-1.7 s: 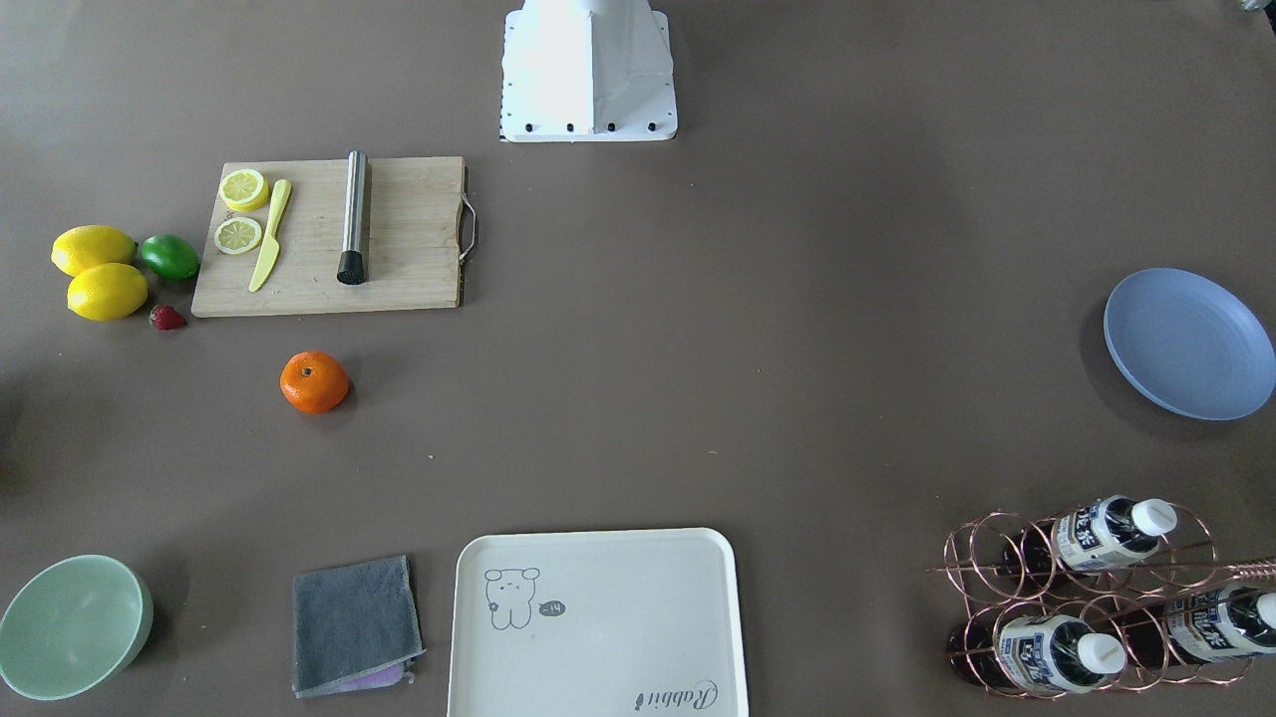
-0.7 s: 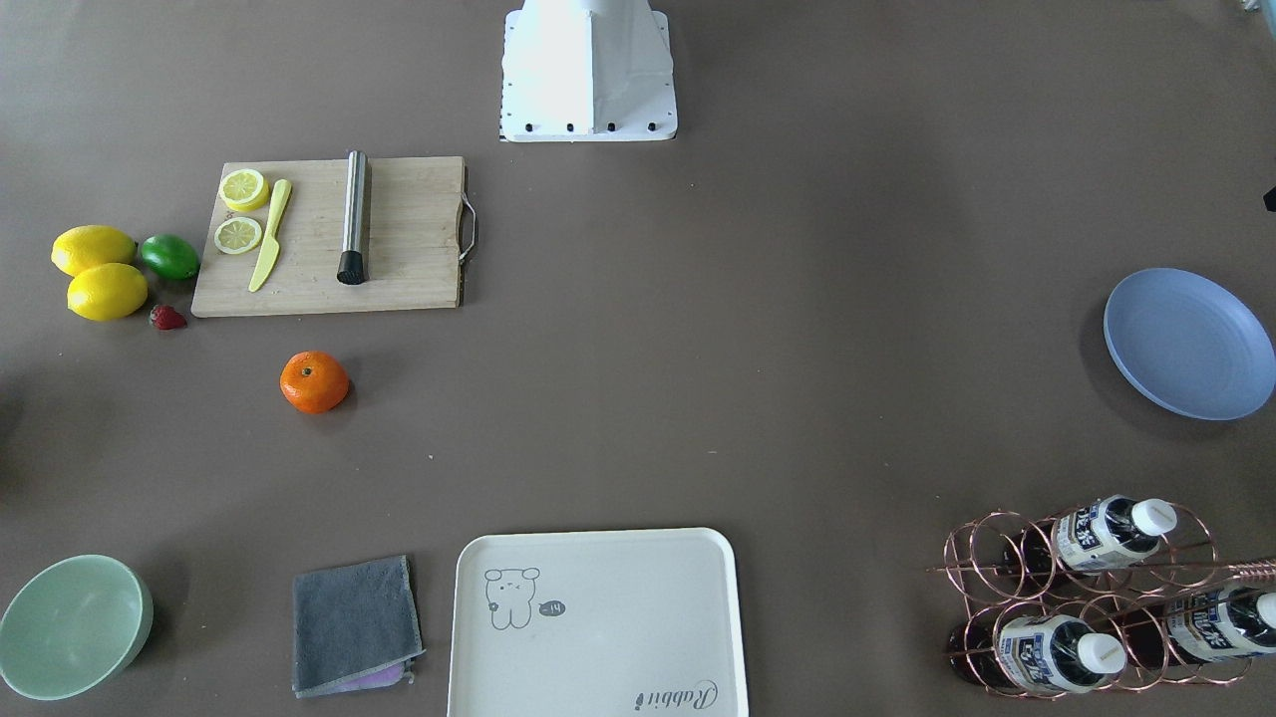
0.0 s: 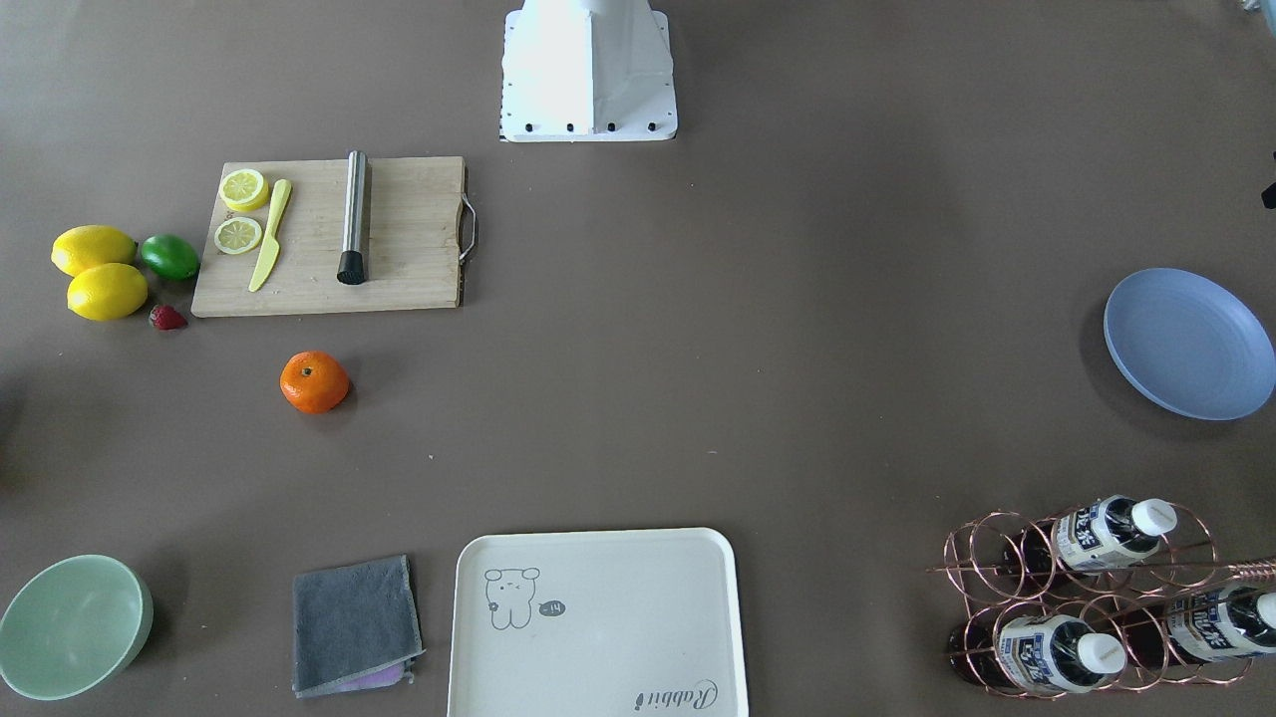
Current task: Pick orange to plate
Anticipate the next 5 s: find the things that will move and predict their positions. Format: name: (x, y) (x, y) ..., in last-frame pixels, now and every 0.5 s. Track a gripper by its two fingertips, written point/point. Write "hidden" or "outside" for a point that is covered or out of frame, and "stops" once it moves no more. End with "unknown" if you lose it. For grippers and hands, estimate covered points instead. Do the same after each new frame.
robot's left gripper: outside outside/(1274, 202) outside/(1267, 199) outside/(1271, 201) outside/(1274, 197) outside outside outside/(1265, 324) outside/(1250, 323) outside/(1238, 325) (1258, 343)/(1253, 342)

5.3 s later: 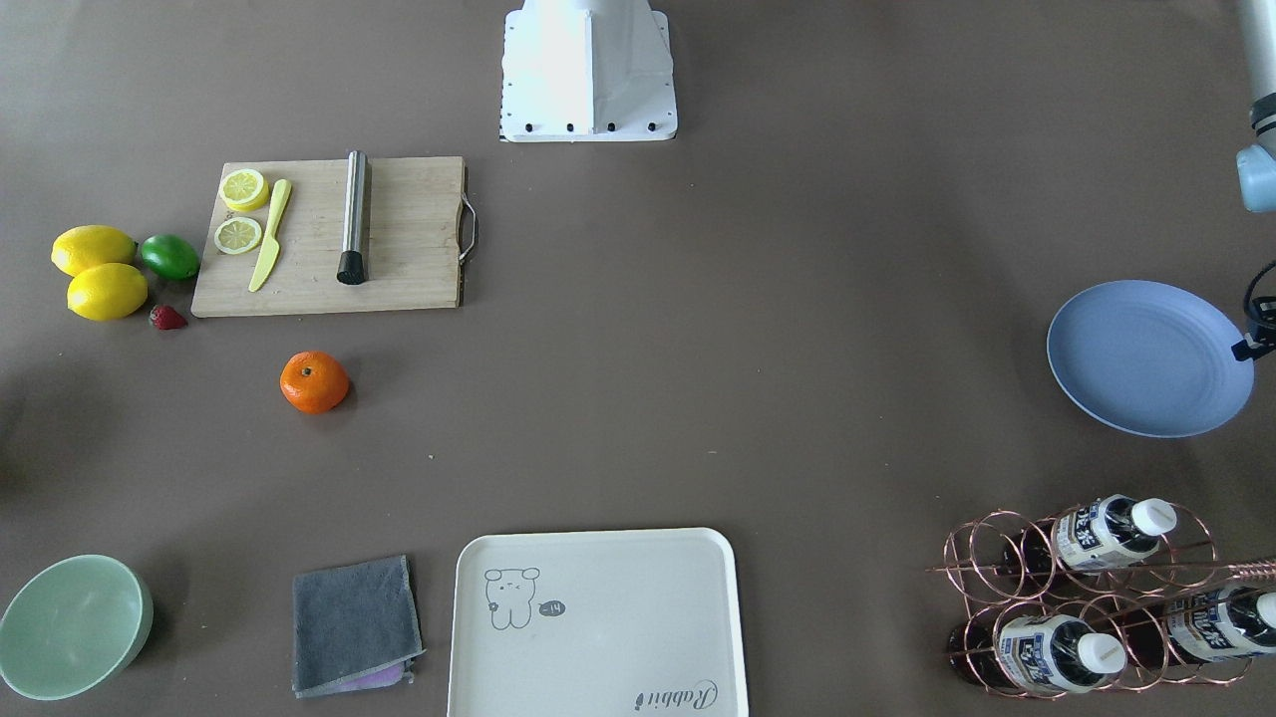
blue plate: (1150, 358) (957, 345) (773, 325) (631, 293) (612, 280) (592, 267) stops
orange: (315, 382) (315, 382) (315, 382) (315, 382) (315, 382) (315, 382) (315, 382) (315, 382) (342, 368) (435, 317) (529, 266)
robot's left gripper: (1247, 355)/(1244, 354) (1095, 339)/(1092, 339) (843, 306)/(840, 306) (712, 267)/(710, 268) (676, 250)/(673, 250) (669, 243)/(666, 243) (674, 242)/(671, 243) (677, 244)/(674, 244) (681, 240)/(672, 240) (725, 208)/(666, 205) (775, 233)/(711, 232)
robot's right gripper: outside (14, 315)/outside (214, 336)/(134, 350) (288, 351)/(212, 361) (321, 371)/(247, 379) (348, 367)/(276, 375) (356, 365)/(285, 373) (351, 371)/(282, 378) (347, 379)/(290, 384) (431, 342)/(375, 345) (588, 251)/(536, 253)

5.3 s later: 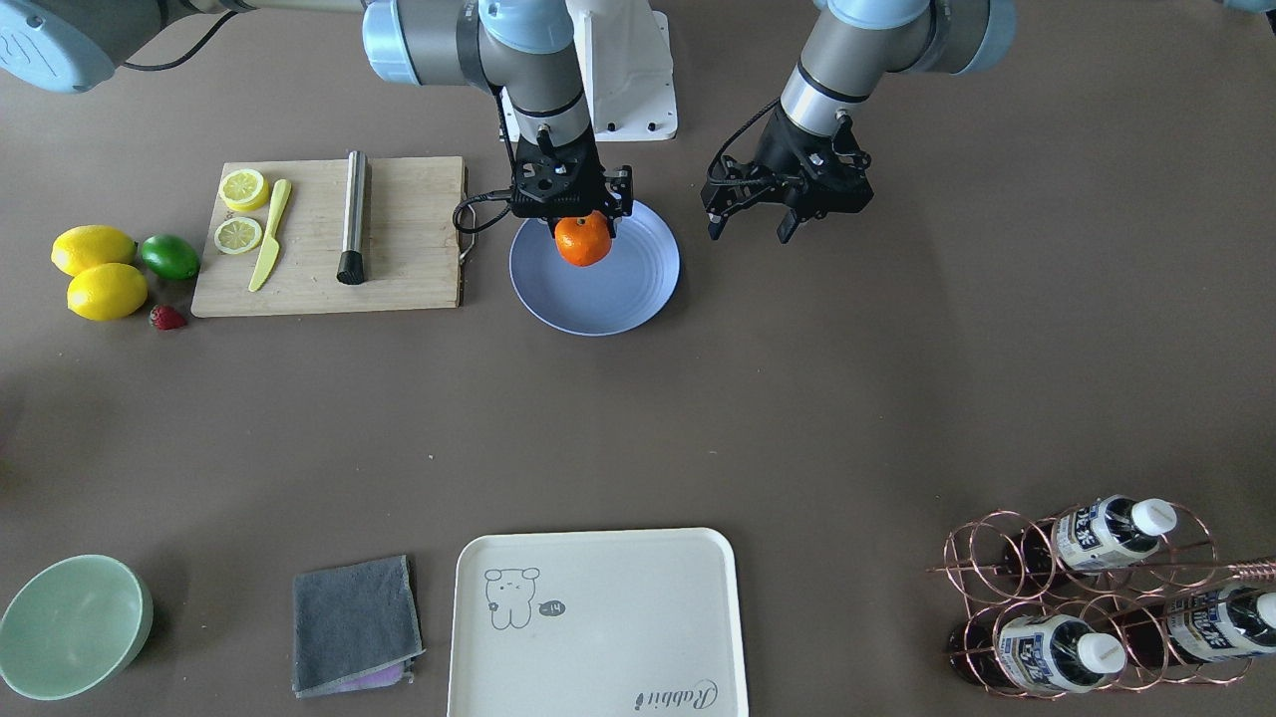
robot's left gripper: (780, 238)/(716, 234) (775, 232)/(711, 226) (776, 232)/(711, 226) (806, 244)/(740, 241) (983, 250)/(903, 251) (1228, 213)/(1140, 205) outside/(1236, 184) outside/(1253, 183) outside/(1268, 192) outside outside
robot's right gripper: (611, 237)/(560, 237) (615, 244)/(565, 244) (622, 243)/(558, 242) (566, 252)/(497, 252) (301, 302)/(218, 312) outside outside outside outside outside outside

